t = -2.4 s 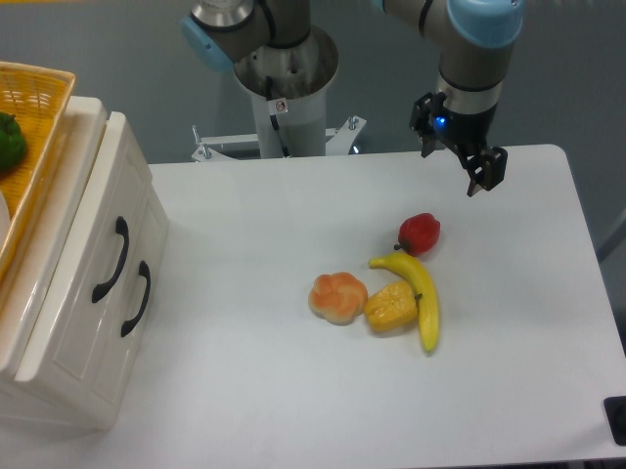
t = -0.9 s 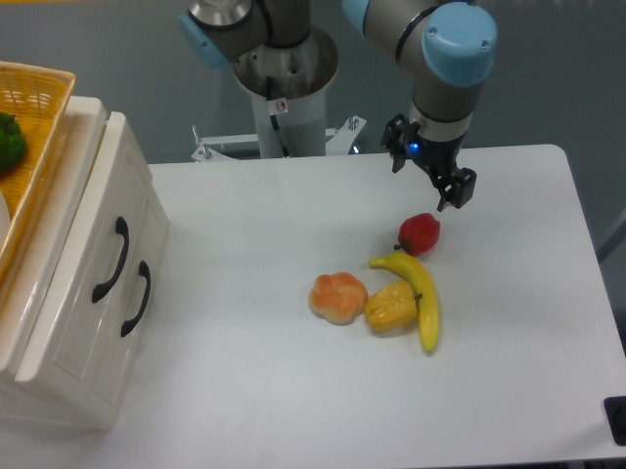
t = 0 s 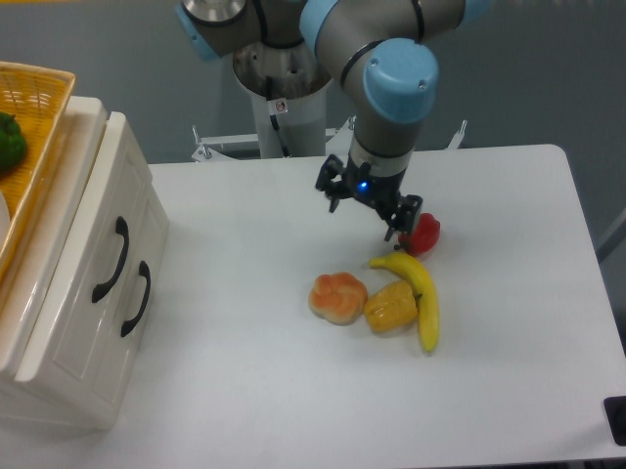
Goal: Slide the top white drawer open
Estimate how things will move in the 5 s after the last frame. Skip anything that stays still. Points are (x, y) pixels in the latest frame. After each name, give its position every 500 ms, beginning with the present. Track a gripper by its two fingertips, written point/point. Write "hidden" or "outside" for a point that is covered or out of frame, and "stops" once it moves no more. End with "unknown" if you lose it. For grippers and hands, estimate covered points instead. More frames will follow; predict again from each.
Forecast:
gripper: (384, 235)/(333, 210) (353, 245)/(298, 225) (312, 256)/(253, 245) (269, 264)/(209, 257) (226, 272)/(164, 264) (201, 270)/(139, 261) (191, 268)/(130, 257) (186, 267)/(125, 256) (183, 266)/(122, 255) stops

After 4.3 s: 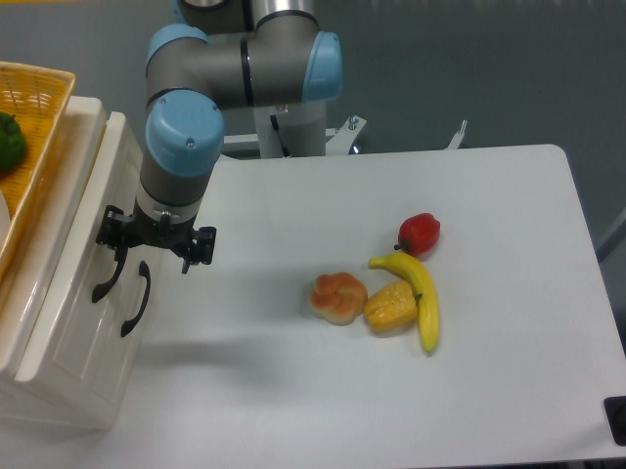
top white drawer with black handle: (61, 258) (63, 258) (65, 259) (70, 260) (79, 261) (89, 263) (99, 265) (108, 266) (116, 267) (123, 269) (129, 270)
gripper: (183, 267)/(122, 255) (180, 269)/(119, 257) (183, 270)/(123, 258) (194, 271)/(134, 261) (210, 274)/(150, 265) (229, 276)/(169, 269) (244, 278)/(184, 271) (258, 280)/(199, 271) (277, 281)/(217, 273) (288, 281)/(229, 273) (294, 282)/(235, 274)

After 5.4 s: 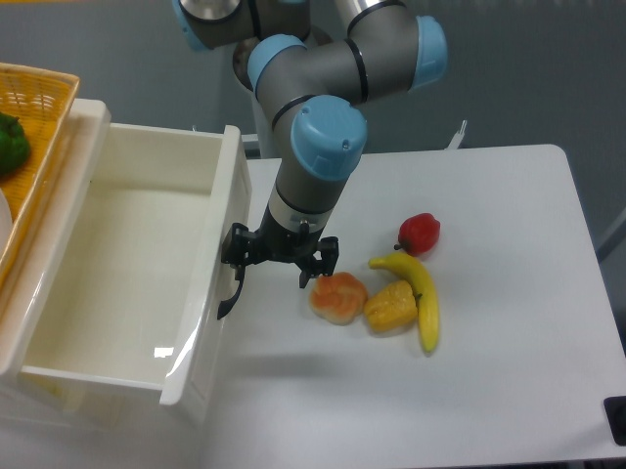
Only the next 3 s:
gripper: (300, 282)/(241, 275) (299, 283)/(241, 275) (300, 281)/(242, 274) (300, 281)/(242, 273) (303, 280)/(245, 273) (336, 280)/(277, 267) (383, 281)/(326, 261)

